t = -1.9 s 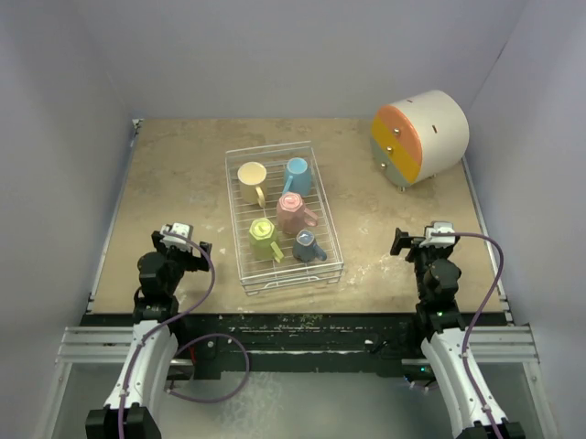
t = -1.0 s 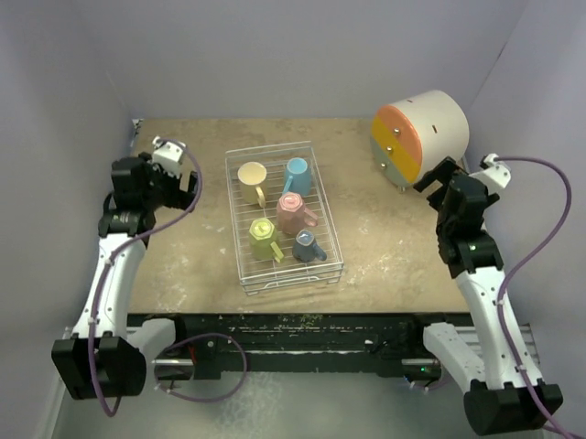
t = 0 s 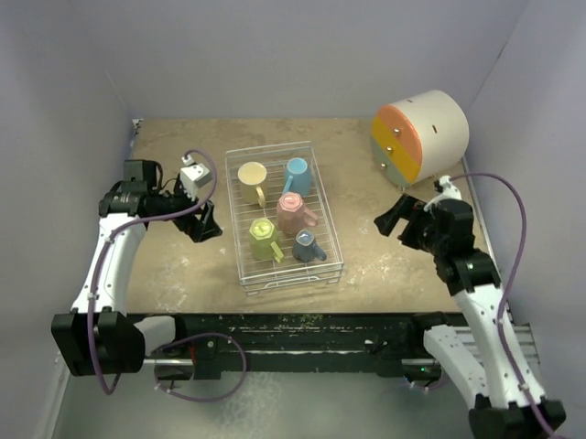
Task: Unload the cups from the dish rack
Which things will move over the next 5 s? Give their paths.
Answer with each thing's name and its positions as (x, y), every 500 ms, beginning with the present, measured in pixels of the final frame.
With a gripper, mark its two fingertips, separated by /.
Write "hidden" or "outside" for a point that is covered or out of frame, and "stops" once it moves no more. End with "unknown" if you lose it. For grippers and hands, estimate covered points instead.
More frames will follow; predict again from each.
white wire dish rack: (283, 217) (283, 217) (283, 217) (283, 217) (283, 217) (279, 207) (278, 205) (278, 205) (278, 205) (278, 204) (277, 200)
pale yellow mug: (253, 183) (253, 183) (253, 183) (253, 183) (253, 183) (249, 176) (248, 174) stops
lime green faceted mug: (265, 240) (265, 240) (265, 240) (265, 240) (265, 240) (265, 229) (265, 227) (265, 227) (265, 227) (265, 226) (264, 222)
pink faceted mug: (294, 213) (294, 213) (294, 213) (294, 213) (294, 213) (292, 204) (291, 202) (291, 202) (291, 202) (291, 201) (287, 197)
light blue mug: (297, 177) (297, 177) (297, 177) (297, 177) (297, 177) (292, 168) (291, 166) (291, 166) (291, 166) (290, 166) (284, 161)
small grey-blue mug: (308, 246) hidden (308, 246) (308, 246) hidden (307, 232) (307, 232) (307, 232) (307, 232) (306, 231) (305, 225)
robot's left gripper: (204, 212)/(222, 231) (205, 206)/(222, 224) (204, 206)/(221, 226) (204, 206)/(220, 227) (203, 199)/(220, 221) (200, 194)/(218, 215) (199, 186)/(219, 205) (201, 170)/(223, 184) (211, 175)/(229, 188) (215, 178)/(229, 189) (222, 189)/(232, 198)
robot's right gripper: (375, 219)/(403, 230) (299, 211)/(332, 211) (292, 281)/(325, 281) (293, 270)/(319, 278) (300, 265)/(310, 269) (332, 247)/(332, 247) (342, 233)/(342, 233) (329, 232)/(344, 238) (303, 250)/(313, 254) (322, 256)/(322, 256) (343, 237)/(343, 237)

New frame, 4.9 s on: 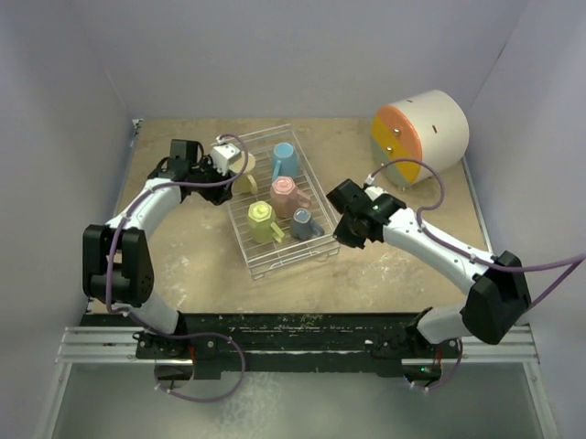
white wire dish rack: (277, 200) (277, 200) (296, 206) (296, 206) (294, 200) (292, 197) stops
pale yellow mug: (244, 173) (244, 173) (265, 176) (266, 176) (263, 172) (258, 169) stops
lime green faceted mug: (264, 222) (264, 222) (284, 228) (284, 228) (284, 222) (284, 218) stops
pink faceted mug: (287, 197) (287, 197) (308, 204) (309, 204) (307, 198) (304, 193) stops
light blue mug: (284, 161) (284, 161) (306, 167) (307, 167) (302, 161) (297, 157) (296, 156) hidden hidden (296, 156) (296, 156)
small grey-blue mug: (305, 225) (305, 225) (323, 232) (323, 232) (323, 225) (322, 218) stops
robot's left gripper: (223, 189)/(232, 198) (228, 195)/(237, 204) (249, 208)/(256, 217) (248, 210)/(256, 220) (246, 186)/(261, 208) (242, 184)/(258, 205) (205, 163)/(228, 178) (171, 173)/(195, 183) (174, 173)/(197, 184) stops
robot's right gripper: (342, 239)/(342, 239) (343, 199)/(349, 202) (312, 249)/(321, 253) (324, 251)/(327, 253) (356, 242)/(356, 242) (361, 202)/(368, 205) (292, 173)/(309, 170) (261, 165)/(273, 160) (263, 179)/(273, 173) (266, 176)/(273, 170) (264, 172)/(267, 170)

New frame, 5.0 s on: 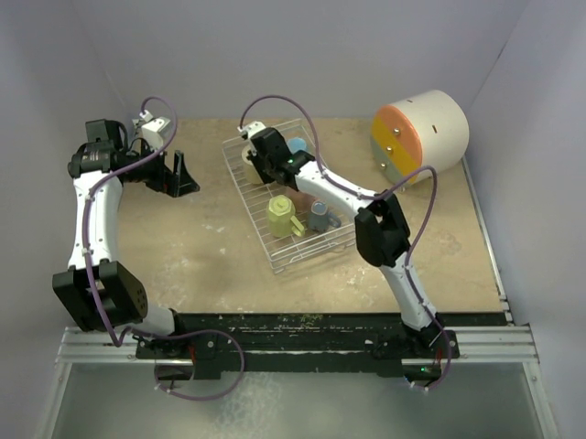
pale yellow mug: (257, 165) (256, 151) (252, 144) (241, 145) (228, 136) (215, 142) (206, 144) (206, 147) (169, 145) (153, 166) (157, 182)
robot's left gripper: (177, 176)/(199, 186) (179, 179)/(200, 189) (187, 164)/(205, 171) (198, 152)/(205, 154) (200, 147)/(202, 143) (198, 137)/(197, 131) (197, 130)/(197, 130) (201, 136)/(201, 135) (169, 109)/(171, 109) (160, 174)/(162, 175) (174, 181)/(175, 181)
robot's right gripper: (264, 172)/(267, 170) (266, 160)/(270, 159) (261, 155)/(264, 154) (250, 158)/(252, 159) (238, 151)/(239, 152) (225, 157)/(226, 158) (212, 162)/(213, 162) (212, 170)/(218, 172) (248, 168)/(257, 169) (267, 179)/(282, 179) (273, 184)/(289, 185)

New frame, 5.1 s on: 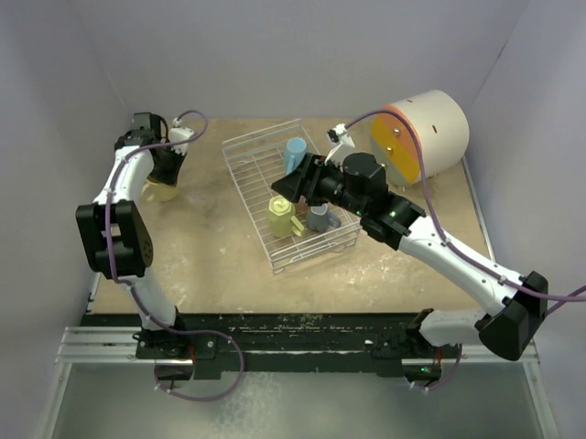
lime green faceted mug: (284, 217) (284, 217) (284, 217) (284, 217) (284, 216) (282, 214) (278, 210) (274, 204) (252, 160) (233, 155) (221, 149)
robot's left gripper: (174, 183)/(175, 183) (177, 192)/(178, 193) (172, 188)/(174, 189) (152, 165)/(179, 177) (162, 155)/(189, 169) (171, 164)/(197, 176) (173, 167)/(198, 178) (178, 175)/(201, 182) (202, 171)/(211, 167) (203, 146)/(199, 137) (205, 142)/(195, 132)
robot's right gripper: (273, 184)/(290, 185) (275, 187)/(291, 188) (277, 187)/(293, 188) (289, 194)/(313, 195) (292, 206)/(308, 201) (287, 220)/(300, 214) (278, 221)/(286, 217) (279, 219)/(282, 217) (252, 180)/(255, 179) (232, 172)/(234, 172) (218, 171)/(220, 171)

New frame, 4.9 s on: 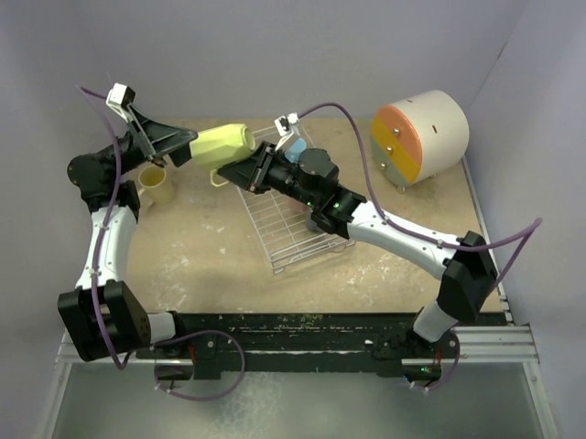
lime green faceted mug: (222, 149) (214, 148) (194, 153) (165, 163) (153, 190) (143, 213) (143, 218) stops
robot's left gripper: (205, 142)/(195, 132) (201, 137)/(200, 136) (202, 135)/(202, 134) (174, 158)/(175, 158) (152, 223)/(153, 224) (154, 221)/(155, 222) (158, 222)/(159, 222) (152, 221)/(161, 226) (134, 191)/(162, 206) (165, 167)/(190, 181) (176, 180)/(199, 190)
robot's right gripper: (220, 170)/(222, 170) (208, 168)/(210, 168) (221, 178)/(230, 179) (276, 151)/(288, 152) (282, 165)/(299, 166) (286, 168)/(303, 169) (290, 171)/(307, 172) (291, 170)/(309, 172) (292, 175)/(311, 176) (293, 180)/(316, 178) (307, 180)/(328, 176)

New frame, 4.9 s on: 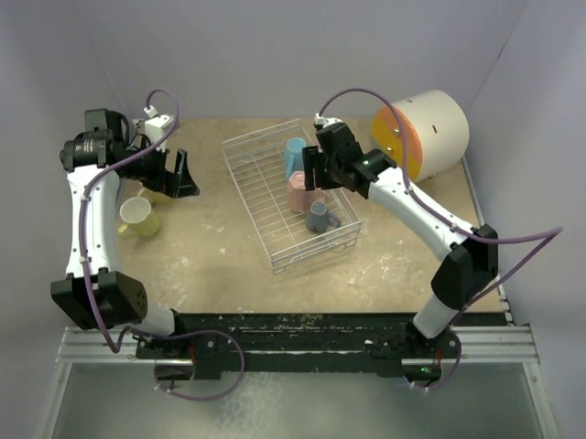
pink faceted mug: (303, 192) (301, 190) (286, 192) (279, 193) (278, 192) (275, 193) (270, 186) (246, 155) (208, 166) (194, 157) (188, 141)
robot's left gripper: (176, 180)/(199, 190) (172, 176)/(196, 187) (171, 174)/(195, 186) (171, 175)/(196, 187) (171, 174)/(195, 187) (172, 174)/(196, 186) (172, 184)/(193, 190) (179, 175)/(182, 168) (178, 165)/(176, 157) (187, 153)/(184, 145) (148, 138)/(147, 129)
robot's right gripper: (306, 183)/(328, 179) (300, 185)/(318, 177) (288, 188)/(303, 179) (279, 190)/(296, 178) (282, 199)/(294, 191) (278, 211)/(287, 203) (278, 205)/(281, 204) (250, 168)/(253, 167) (203, 194)/(206, 193) (190, 181)/(193, 180) (182, 166)/(184, 165)

